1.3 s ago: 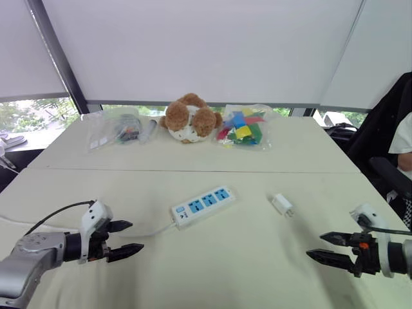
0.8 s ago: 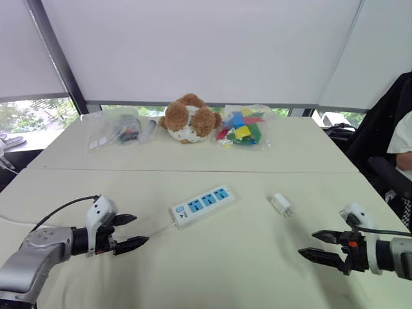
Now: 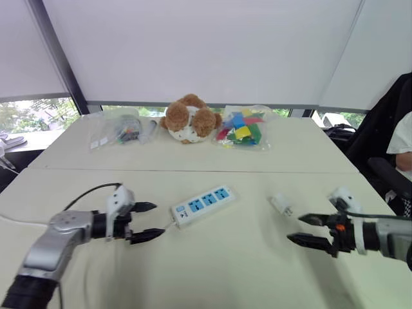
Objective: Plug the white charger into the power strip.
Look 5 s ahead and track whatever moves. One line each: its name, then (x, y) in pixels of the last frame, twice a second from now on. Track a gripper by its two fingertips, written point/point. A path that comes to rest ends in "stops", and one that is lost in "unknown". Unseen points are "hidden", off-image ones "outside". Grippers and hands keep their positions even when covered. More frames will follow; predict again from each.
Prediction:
white power strip with blue sockets: (203, 207) (205, 205) (209, 214) (214, 221) (219, 222) (221, 221) (223, 220) (225, 219) (225, 218) (222, 220) (217, 223)
white charger: (282, 205) (283, 205) (283, 205) (286, 205) (289, 206) (291, 207) (293, 207) (295, 208) (295, 209) (271, 206) (239, 203)
left gripper: (157, 206)/(165, 230) (182, 202)/(190, 225) (187, 205)/(191, 230) (190, 209)/(193, 235) (194, 212)/(198, 238) (196, 212)/(201, 238) (198, 212)/(204, 237) (199, 211)/(206, 236) (200, 211)/(207, 236) (197, 209)/(201, 234) (193, 208)/(194, 233)
right gripper: (297, 218)/(286, 236) (280, 213)/(269, 232) (295, 196)/(281, 212) (290, 188)/(282, 198) (278, 194)/(276, 201) (280, 199)/(276, 206) (285, 201)/(279, 208) (289, 204)/(281, 211) (290, 205)/(281, 212) (267, 199)/(260, 206) (235, 191)/(231, 199)

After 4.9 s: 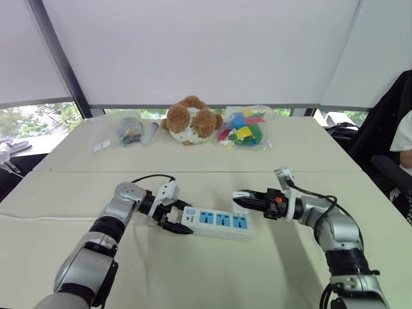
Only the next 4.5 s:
white power strip with blue sockets: (217, 223) (215, 224) (213, 225) (210, 226) (208, 228) (204, 232) (200, 234) (202, 234) (206, 232) (208, 229)
white charger: (241, 203) (236, 207) (235, 211) (233, 212) (231, 216) (226, 220) (223, 222) (225, 222) (229, 221) (232, 218)
left gripper: (193, 207)/(194, 232) (193, 210)/(193, 235) (191, 211)/(191, 237) (188, 212)/(188, 238) (186, 215)/(185, 241) (181, 219)/(181, 245) (177, 221)/(177, 247) (179, 221)/(179, 247) (183, 219)/(184, 245) (184, 214)/(185, 241)
right gripper: (236, 191)/(232, 199) (232, 195)/(227, 203) (231, 199)/(226, 208) (229, 200)/(225, 209) (226, 205)/(223, 214) (222, 209)/(219, 220) (219, 212)/(216, 223) (221, 213)/(217, 225) (234, 207)/(230, 224) (261, 206)/(257, 229)

